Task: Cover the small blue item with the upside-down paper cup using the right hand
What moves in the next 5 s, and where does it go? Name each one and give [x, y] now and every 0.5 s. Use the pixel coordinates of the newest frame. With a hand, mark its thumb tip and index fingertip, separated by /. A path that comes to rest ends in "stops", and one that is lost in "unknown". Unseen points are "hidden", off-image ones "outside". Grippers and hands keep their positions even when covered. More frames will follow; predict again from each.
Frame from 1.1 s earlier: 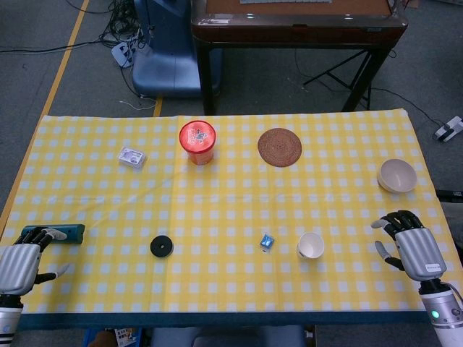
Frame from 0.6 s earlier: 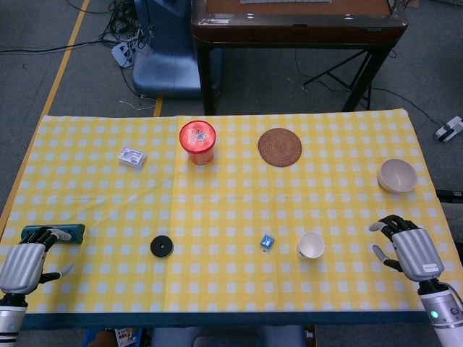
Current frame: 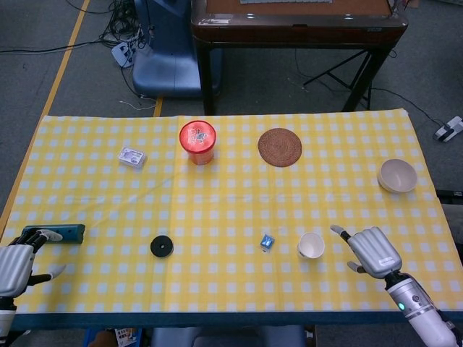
white paper cup: [310, 246] [310, 246] [310, 246] [310, 248] [307, 248] [306, 250] [313, 248] [308, 238] [305, 232] stops
left robot hand: [64, 266]/[61, 238] [59, 267]/[56, 240] [57, 267]/[54, 241] [56, 267]/[53, 241] [57, 268]/[54, 241] [57, 268]/[54, 241] [57, 268]/[54, 241] [57, 268]/[53, 241] [55, 267]/[51, 241] stops
right robot hand: [349, 263]/[331, 227] [327, 262]/[306, 226] [316, 263]/[295, 229] [315, 263]/[300, 236] [311, 261]/[304, 238] [308, 261]/[307, 231] [313, 261]/[311, 213] [318, 260]/[307, 229] [316, 254]/[301, 225] [310, 251]/[295, 222] [304, 250]/[292, 223]

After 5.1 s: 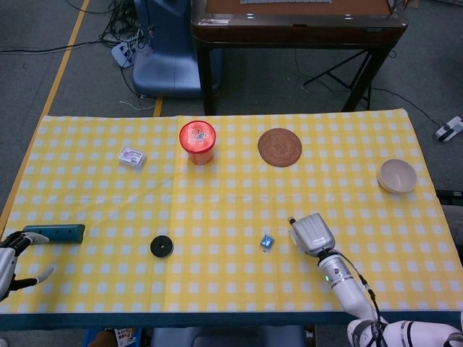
white paper cup: [305, 232] [305, 233] [294, 236] [277, 239] [270, 241] stops
left robot hand: [53, 267]/[48, 241] [51, 267]/[46, 240] [51, 268]/[46, 240] [51, 268]/[47, 240] [52, 269]/[48, 241] [53, 270]/[48, 241] [53, 270]/[48, 241] [53, 270]/[49, 241] [54, 270]/[50, 242] [55, 271]/[52, 243] [66, 274]/[63, 245]
right robot hand: [303, 249]/[291, 223] [300, 250]/[289, 225] [291, 249]/[282, 226] [276, 251]/[270, 224] [266, 250]/[265, 226] [262, 252]/[260, 229] [262, 252]/[260, 229] [263, 253]/[261, 229] [268, 253]/[265, 226] [288, 253]/[280, 225] [349, 253]/[341, 224]

